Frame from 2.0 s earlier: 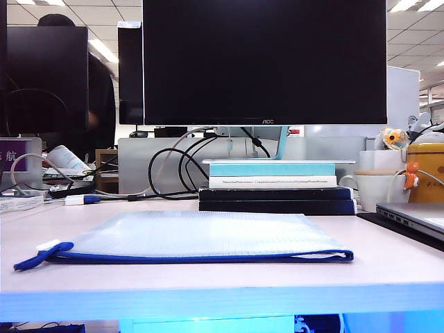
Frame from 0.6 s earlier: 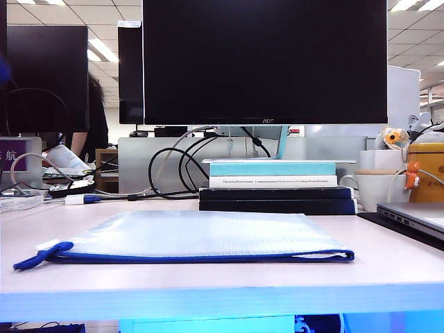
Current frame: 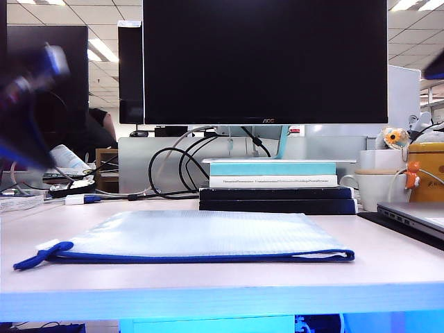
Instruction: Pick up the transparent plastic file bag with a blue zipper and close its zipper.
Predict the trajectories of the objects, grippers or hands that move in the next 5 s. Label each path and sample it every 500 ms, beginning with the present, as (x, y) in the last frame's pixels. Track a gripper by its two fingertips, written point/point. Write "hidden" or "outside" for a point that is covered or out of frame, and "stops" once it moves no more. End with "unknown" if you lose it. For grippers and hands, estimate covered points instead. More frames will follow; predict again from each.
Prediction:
transparent mesh file bag with blue zipper: (205, 238) (205, 238) (205, 238) (229, 223) (275, 196) (284, 195) (283, 191) (282, 187) (282, 187) (282, 186) (282, 193)
robot's left gripper: (55, 163)/(61, 161) (39, 211)/(53, 206) (53, 242)/(70, 236) (108, 244)/(109, 243) (209, 113)/(210, 112) (237, 103)/(237, 101) (240, 90)/(240, 88) (240, 86)/(241, 84) (241, 86)/(241, 83) (241, 82)/(242, 80) (241, 79)/(244, 57)
robot's right gripper: (426, 79)/(428, 80) (415, 73)/(416, 74) (395, 64)/(396, 66) (386, 62)/(387, 64) (293, 45)/(317, 74) (283, 134)/(311, 128) (271, 148)/(293, 142) (272, 137)/(285, 134) (273, 137)/(280, 135) (281, 156)/(283, 156) (287, 150)/(288, 150)

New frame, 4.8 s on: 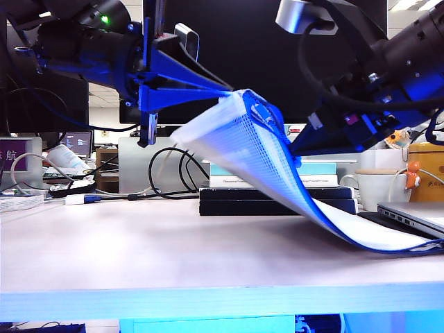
transparent mesh file bag with blue zipper: (286, 182) (277, 209) (273, 205) (270, 203) (268, 203) (268, 201) (261, 185) (239, 145) (199, 134) (165, 126) (158, 177)
robot's left gripper: (242, 71)/(243, 69) (233, 123)/(247, 54) (188, 176)/(192, 181) (228, 144)/(225, 161) (246, 130)/(242, 135) (251, 121)/(251, 121) (241, 88)/(241, 88) (213, 27)/(213, 27) outside outside (103, 77)/(106, 77)
robot's right gripper: (288, 158)/(290, 157) (279, 127)/(281, 127) (285, 90)/(286, 90) (286, 106)/(288, 106) (291, 109)/(292, 108) (291, 113)/(292, 113) (292, 127)/(293, 127) (290, 125)/(292, 125) (325, 148)/(326, 147) (381, 180)/(383, 179) (350, 178)/(375, 167)

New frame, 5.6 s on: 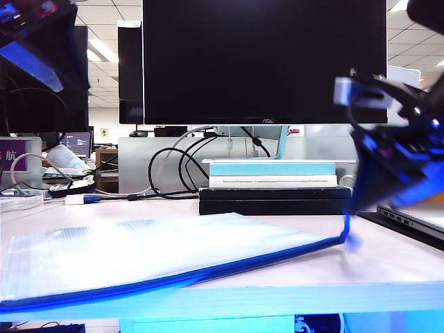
transparent mesh file bag with blue zipper: (149, 255) (146, 249) (142, 255) (165, 250) (177, 203) (176, 186) (173, 188) (171, 211) (145, 242) (135, 253) (135, 253)
robot's left gripper: (71, 74)/(96, 71) (54, 70)/(82, 48) (50, 75)/(78, 49) (82, 54)/(96, 8) outside (261, 8)/outside outside (281, 30)/(282, 27) (227, 65)/(258, 54) (140, 23)/(172, 11) outside
robot's right gripper: (342, 219)/(389, 217) (323, 128)/(378, 128) (412, 176)/outside (316, 101)/(378, 141) (273, 1)/(322, 63) outside/(309, 56) outside/(298, 58) outside/(295, 62) (287, 59)/(340, 89) (334, 104)/(394, 113) (348, 24)/(409, 41)

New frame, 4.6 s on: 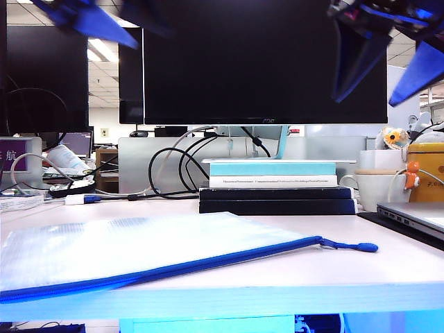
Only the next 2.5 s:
robot's left gripper: (131, 19)/(161, 7) outside outside outside outside outside
robot's right gripper: (335, 105)/(395, 114) (359, 15)/(421, 32) outside outside outside outside

